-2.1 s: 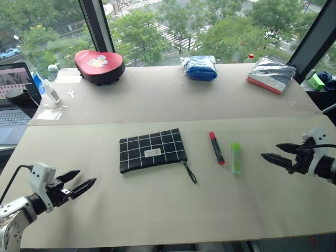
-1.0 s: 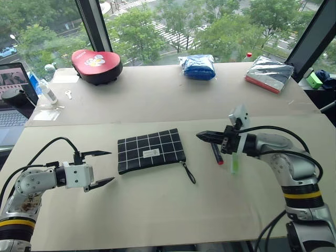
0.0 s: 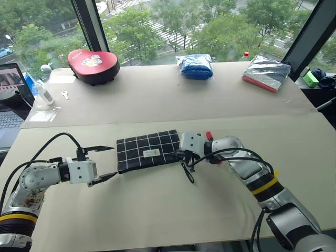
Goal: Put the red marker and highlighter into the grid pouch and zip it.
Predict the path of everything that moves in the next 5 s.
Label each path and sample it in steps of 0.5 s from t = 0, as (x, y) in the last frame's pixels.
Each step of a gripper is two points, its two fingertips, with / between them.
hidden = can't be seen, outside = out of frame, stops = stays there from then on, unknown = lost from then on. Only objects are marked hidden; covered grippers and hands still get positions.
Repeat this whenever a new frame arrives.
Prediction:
black grid pouch: (151, 151) (151, 151) (153, 151) (153, 150) (154, 147) (153, 136) (155, 130) (157, 129) stops
left gripper: (114, 148)/(118, 172) (124, 154)/(125, 178) (133, 153)/(133, 171) (140, 155)/(139, 165) (141, 157)/(140, 159) (141, 145)/(141, 148) (144, 138)/(144, 140) (146, 137)/(146, 139) (146, 134)/(146, 136) stops
right gripper: (173, 154)/(175, 152) (174, 154)/(176, 152) (175, 155)/(178, 153) (176, 156)/(178, 154) (176, 152)/(179, 148) (180, 132)/(187, 122) (186, 131)/(195, 123) (180, 131)/(186, 127) (173, 134)/(175, 132) (160, 137)/(162, 136) (152, 138)/(154, 136)

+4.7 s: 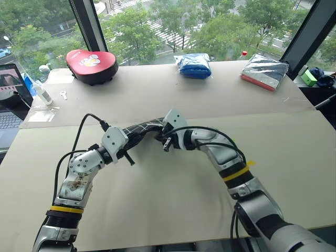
black grid pouch: (155, 128) (158, 125) (158, 125) (158, 125) (157, 123) (159, 125) (161, 127) stops
green highlighter: hidden hidden hidden hidden hidden (232, 156) (232, 156) (233, 156) (236, 156) (243, 154) (233, 144)
right gripper: (154, 138)/(156, 136) (150, 138)/(152, 136) (149, 137)/(152, 135) (149, 136)/(151, 134) (150, 133)/(152, 131) (156, 143)/(162, 133) (195, 140)/(208, 128) (222, 141)/(238, 133) (226, 153)/(238, 146) (233, 153)/(242, 149) (226, 145)/(231, 139)

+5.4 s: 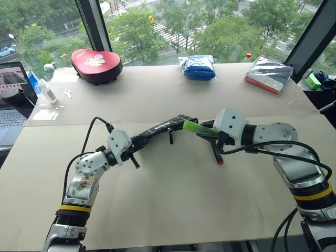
black grid pouch: (165, 127) (163, 129) (161, 132) (159, 134) (157, 134) (155, 134) (157, 132) (159, 124) (162, 124) (165, 129) (166, 130)
red and black marker: (215, 148) (215, 148) (215, 147) (214, 147) (212, 147) (212, 146) (212, 146) (212, 146) (214, 147) (217, 147) (226, 146)
green highlighter: (203, 130) (199, 133) (194, 136) (188, 139) (172, 137) (162, 137) hidden (170, 116) (172, 121) (175, 127) (176, 128)
left gripper: (151, 137)/(151, 139) (152, 139)/(152, 141) (153, 142)/(153, 144) (154, 144)/(154, 146) (153, 144)/(153, 146) (152, 144)/(152, 146) (155, 139)/(155, 141) (150, 129)/(151, 132) (151, 130)/(152, 132) (154, 135)/(155, 138) (155, 137)/(156, 139)
right gripper: (196, 134)/(201, 124) (192, 136)/(195, 128) (186, 139)/(188, 132) (181, 142)/(182, 135) (169, 141)/(170, 135) (162, 140)/(163, 134) (160, 137)/(164, 124) (179, 132)/(184, 114) (196, 142)/(203, 128) (203, 154)/(214, 145) (208, 150)/(220, 142)

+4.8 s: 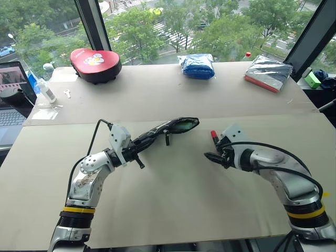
black grid pouch: (166, 130) (166, 130) (163, 130) (162, 130) (161, 130) (161, 130) (163, 130) (167, 121) (167, 129) (168, 134) (166, 132)
red and black marker: (219, 146) (236, 144) (250, 142) (244, 142) (240, 143) (243, 142) (247, 142) (234, 129) (212, 137) (197, 139) (189, 133)
green highlighter: (176, 128) (176, 128) (174, 129) (173, 129) (172, 129) (171, 130) (173, 129) (177, 115) (178, 126) (179, 132) (177, 129)
left gripper: (155, 137)/(156, 139) (155, 137)/(156, 139) (154, 139)/(155, 141) (153, 139)/(154, 141) (153, 140)/(154, 142) (152, 141)/(153, 143) (154, 138)/(155, 140) (154, 130)/(155, 132) (157, 138)/(158, 140) (158, 143)/(160, 145) (158, 142)/(159, 145)
right gripper: (204, 154)/(216, 145) (215, 143)/(227, 137) (254, 123)/(269, 117) (249, 137)/(264, 129) (242, 133)/(259, 126) (237, 136)/(256, 129) (243, 143)/(249, 140) (230, 132)/(235, 130) (211, 140)/(213, 136) (198, 141)/(198, 136) (188, 136)/(189, 131)

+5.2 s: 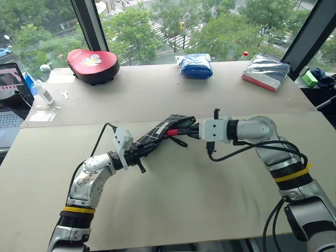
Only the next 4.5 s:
black grid pouch: (165, 132) (167, 134) (165, 134) (167, 133) (170, 132) (169, 133) (171, 133) (172, 133) (175, 134) (183, 147)
red and black marker: (186, 131) (188, 132) (173, 134) hidden (169, 134) hidden hidden hidden hidden hidden
left gripper: (158, 142)/(159, 144) (159, 143)/(160, 145) (159, 143)/(160, 145) (159, 142)/(160, 144) (159, 141)/(160, 143) (159, 142)/(160, 144) (160, 142)/(161, 144) (161, 142)/(162, 144) (163, 143)/(164, 145) (168, 153)/(169, 155)
right gripper: (184, 133)/(185, 129) (184, 132)/(184, 128) (168, 137)/(169, 130) (172, 138)/(175, 124) (191, 148)/(193, 133) (165, 151)/(168, 140) (175, 143)/(178, 136) (195, 135)/(197, 132) (212, 139)/(217, 135) (230, 153)/(235, 145)

